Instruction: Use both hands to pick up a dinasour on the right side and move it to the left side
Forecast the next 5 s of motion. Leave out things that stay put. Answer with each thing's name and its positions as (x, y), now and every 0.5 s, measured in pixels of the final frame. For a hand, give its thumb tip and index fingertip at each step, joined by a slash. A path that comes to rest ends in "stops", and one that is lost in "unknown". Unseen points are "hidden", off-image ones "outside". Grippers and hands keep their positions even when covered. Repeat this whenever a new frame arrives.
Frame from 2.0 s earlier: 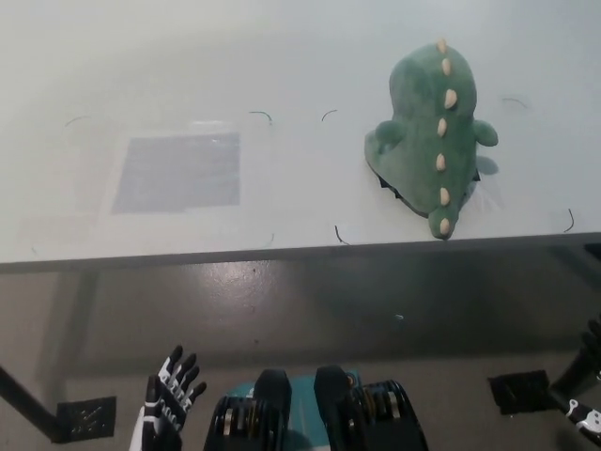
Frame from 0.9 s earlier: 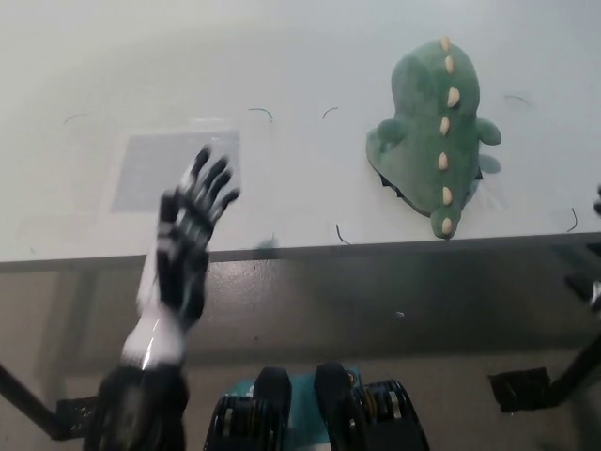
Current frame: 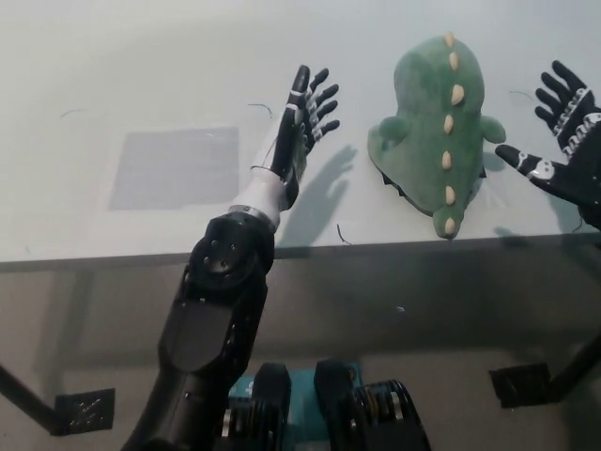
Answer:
green plush dinosaur: (433, 135) (433, 135) (433, 135) (433, 135) (430, 134) (423, 128) (431, 127) (437, 125) (432, 123) (418, 127) (412, 128)
left robot hand: (303, 68)/(326, 71) (336, 69)/(351, 79) (344, 85)/(356, 98) (345, 79)/(355, 96) (348, 82)/(354, 105) (356, 92)/(359, 117) (380, 89)/(382, 115) (392, 85)/(393, 113) (388, 85)/(389, 113) (371, 88)/(375, 115) (361, 91)/(366, 116)
right robot hand: (499, 150)/(555, 64) (470, 156)/(514, 95) (460, 163)/(501, 115) (465, 163)/(509, 117) (467, 157)/(513, 115) (439, 150)/(486, 110) (419, 145)/(475, 107) (422, 136)/(478, 98) (414, 135)/(472, 97) (395, 142)/(457, 105) (390, 141)/(452, 109)

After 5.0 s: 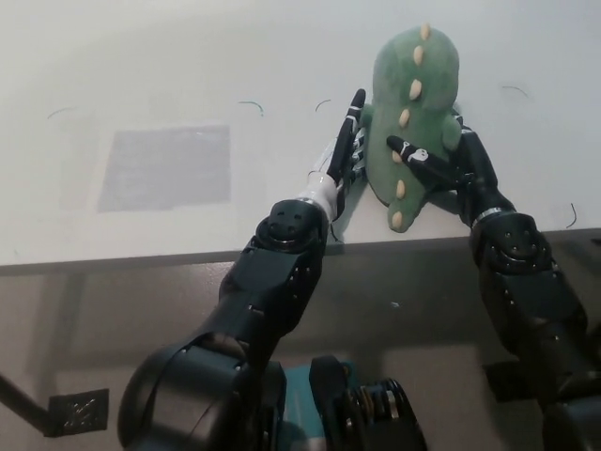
green plush dinosaur: (412, 128) (343, 126) (288, 139) (241, 153) (199, 162) (171, 157) (167, 149) (169, 149) (177, 139) (224, 114) (234, 104)
left robot hand: (361, 91)/(366, 116) (290, 91)/(298, 114) (231, 108)/(241, 131) (179, 126)/(191, 148) (134, 136)/(146, 160) (108, 130)/(122, 159) (103, 121)/(118, 153) (106, 120)/(120, 152) (92, 108)/(107, 140) (46, 110)/(83, 119) (55, 108)/(98, 108)
right robot hand: (390, 141)/(452, 109) (323, 149)/(382, 112) (273, 178)/(329, 127) (230, 202)/(283, 140) (194, 212)/(240, 141) (173, 205)/(210, 128) (170, 196)/(206, 119) (170, 192)/(206, 117) (185, 166)/(217, 83) (228, 124)/(259, 35) (258, 138)/(287, 48)

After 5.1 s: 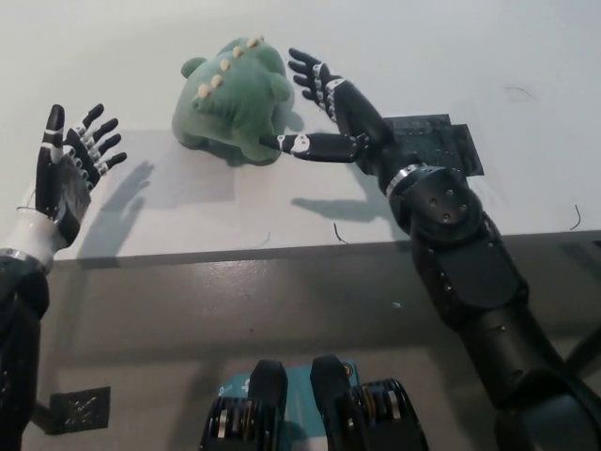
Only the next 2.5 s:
left robot hand: (57, 107)/(100, 107) (15, 162)/(63, 147) (22, 197)/(70, 173) (70, 230)/(111, 199) (115, 273)/(148, 240) (132, 298)/(160, 267)
right robot hand: (262, 140)/(291, 51) (328, 141)/(361, 41) (409, 183)/(448, 83) (503, 243)/(548, 147) (549, 298)/(590, 211) (569, 338)/(598, 260)

